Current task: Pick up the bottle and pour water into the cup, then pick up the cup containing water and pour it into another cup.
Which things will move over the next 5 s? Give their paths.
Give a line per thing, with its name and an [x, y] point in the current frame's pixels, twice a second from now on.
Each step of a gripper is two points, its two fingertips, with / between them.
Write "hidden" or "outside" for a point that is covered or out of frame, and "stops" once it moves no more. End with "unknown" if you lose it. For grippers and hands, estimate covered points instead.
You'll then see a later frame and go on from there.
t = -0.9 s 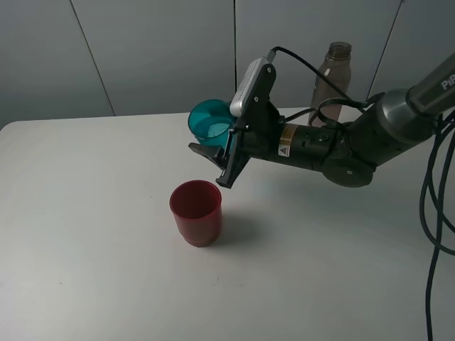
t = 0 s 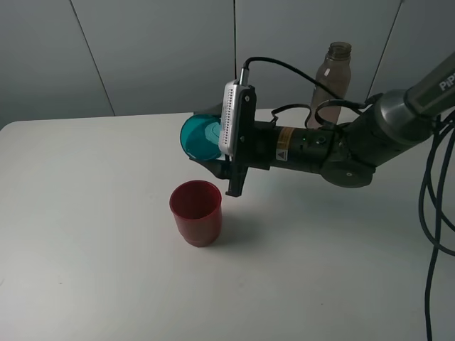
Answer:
teal translucent cup: [204, 137] [195, 148] [196, 144] [196, 140] [195, 134] [194, 127] [214, 114] [237, 99] [243, 109] [245, 122] [244, 127]
black robot gripper: [190, 158]/[195, 114] [194, 167]/[180, 121] [197, 162]/[179, 119] [200, 155]/[176, 117] [201, 147]/[172, 116] [201, 139]/[167, 115] [208, 125]/[203, 108] [216, 110]/[244, 100] [220, 114]/[251, 108] [223, 122]/[254, 117] [220, 128]/[258, 120]

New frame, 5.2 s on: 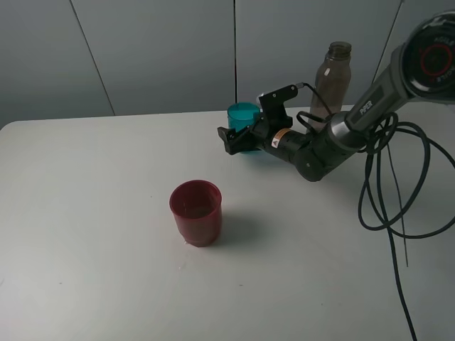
black robot gripper: [218, 129]/[260, 120] [242, 141]/[285, 126] [301, 107]/[344, 94] [344, 74]/[387, 65] outside outside outside outside outside outside outside

